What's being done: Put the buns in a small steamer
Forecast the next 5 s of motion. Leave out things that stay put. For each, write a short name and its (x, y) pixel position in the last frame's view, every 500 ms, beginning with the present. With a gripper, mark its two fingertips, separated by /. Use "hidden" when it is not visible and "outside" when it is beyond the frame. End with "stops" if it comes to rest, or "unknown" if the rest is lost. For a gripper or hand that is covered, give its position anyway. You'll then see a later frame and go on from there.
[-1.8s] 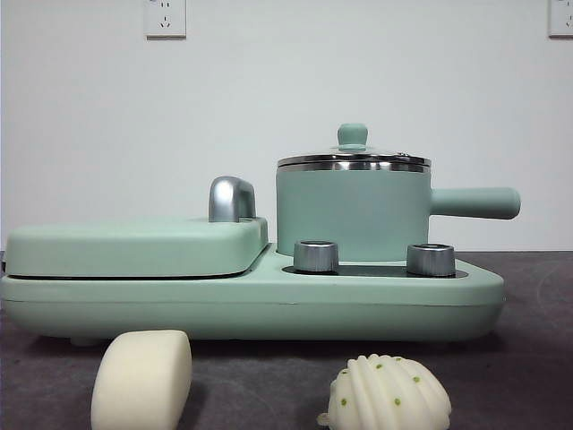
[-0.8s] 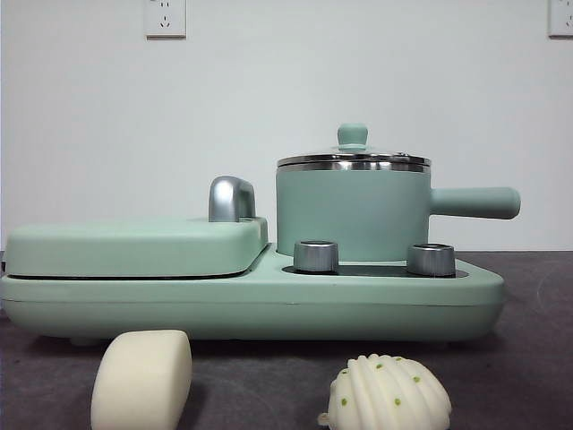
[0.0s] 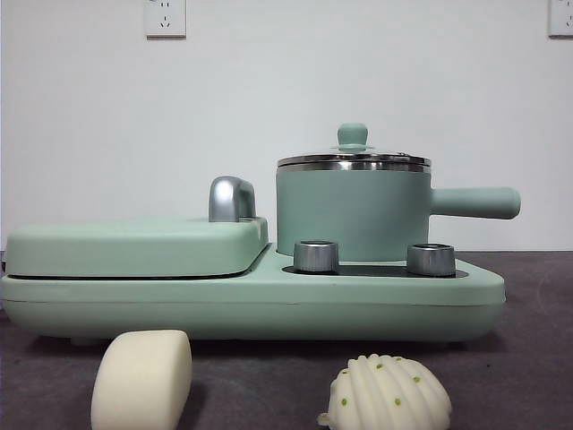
glass lid with green knob: (354, 151) (354, 151) (354, 151) (354, 151) (354, 151) (354, 151) (354, 151) (354, 150) (353, 150) (271, 107) (190, 65)
left gripper: outside outside (133, 10)/(105, 31) (219, 31)/(191, 51) (323, 77)/(293, 91) (349, 108)/(315, 118) (373, 137)/(337, 144) (372, 137)/(345, 142) (370, 137)/(344, 142) (291, 83)/(268, 89) (213, 30)/(193, 37)
right gripper: outside outside (478, 18)/(510, 24) (476, 18)/(512, 24) (476, 18)/(512, 24) (476, 18)/(512, 24) (476, 18)/(512, 24) (476, 18)/(512, 24) (476, 18)/(512, 24) (464, 15)/(498, 23) (447, 13)/(479, 24)

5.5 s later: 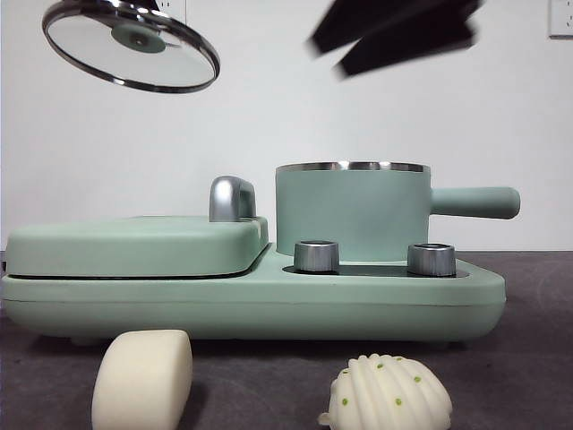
plain white steamed bun: (141, 385) (141, 385) (140, 385) (138, 385) (144, 363) (203, 216) (322, 76) (322, 141) hidden hidden hidden
right gripper: (314, 48)/(342, 73) (168, 218)/(236, 211) (104, 315)/(192, 290) (71, 384)/(165, 347) (99, 377)/(172, 345) (168, 198)/(248, 205) (298, 61)/(351, 79) (303, 131)/(345, 138) (303, 190)/(345, 193) (286, 74)/(334, 93) (283, 43)/(337, 77)

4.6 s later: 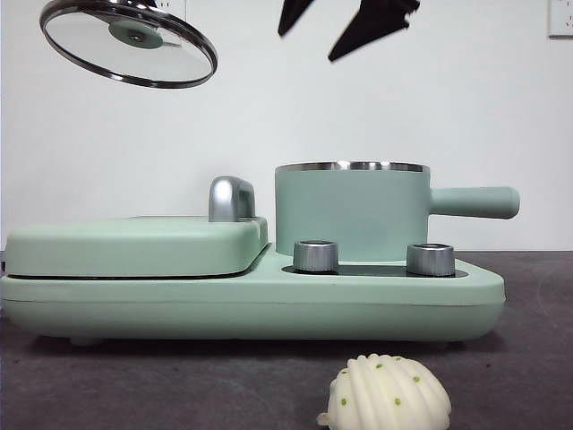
ridged bun with green specks: (388, 398) (388, 398) (388, 398) (388, 398) (388, 399) (391, 302) (396, 97) (386, 92) hidden hidden hidden
right gripper: (280, 35)/(330, 60) (284, 45)/(339, 81) (291, 119)/(351, 146) (318, 286)/(380, 272) (353, 394)/(409, 358) (366, 315)/(426, 291) (371, 82)/(443, 84) (366, 84)/(415, 88) (353, 162)/(392, 162) (332, 128)/(382, 133) (325, 58)/(387, 74)

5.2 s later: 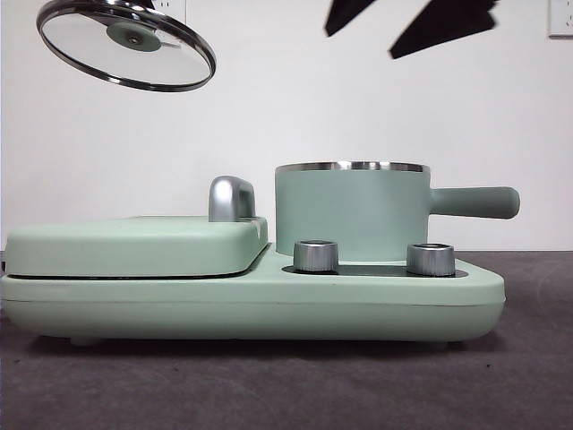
glass lid with green knob: (126, 44) (140, 41) (253, 75) (327, 95) (344, 112) (347, 124) (349, 132) (351, 145) (353, 142) (354, 151) (353, 151)
left gripper: (153, 8)/(132, 15) (167, 4)/(145, 11) (274, 41)/(251, 48) (345, 70)/(320, 78) (361, 91)/(335, 98) (364, 103)/(338, 109) (366, 114)/(340, 119) (368, 132)/(342, 137) (371, 129)/(345, 135) (372, 138)/(345, 143) (371, 139)/(341, 143)
right gripper: (328, 34)/(392, 56) (425, 65)/(494, 89) (489, 20)/(558, 56) (498, 15)/(569, 55) (499, 17)/(570, 57) (502, 20)/(571, 59) (505, 21)/(571, 60) stops

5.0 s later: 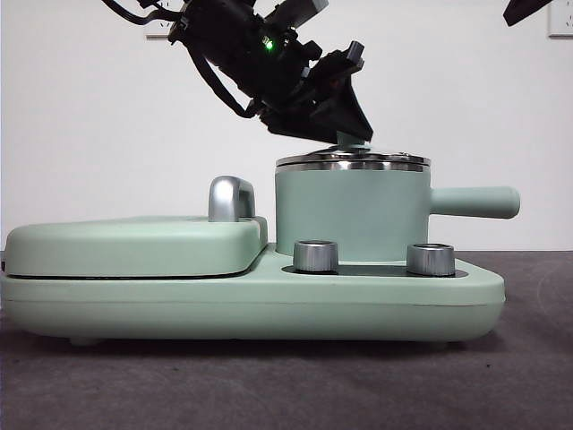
left gripper: (372, 139)/(341, 143) (338, 109)/(301, 125) (248, 61)/(207, 91) (149, 103)/(102, 140) (92, 145)/(55, 174) (70, 159)/(55, 172) (60, 144)/(53, 150) (40, 122)/(35, 129) outside outside outside
right gripper: (507, 22)/(571, 62) (505, 22)/(571, 61) (480, 40)/(552, 80) (427, 109)/(500, 146) (408, 144)/(462, 172) (411, 146)/(432, 159) (412, 147)/(420, 155) (413, 147)/(421, 155) (412, 147)/(420, 155) (412, 146)/(420, 154) (439, 127)/(446, 134)

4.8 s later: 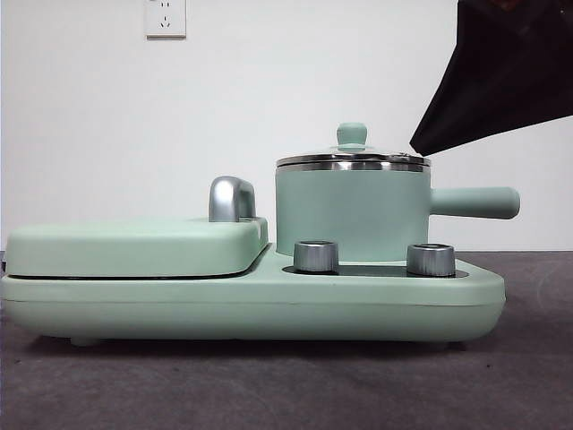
right gripper: (413, 146)/(421, 154) (471, 105)/(476, 111) outside outside outside outside outside outside outside outside outside

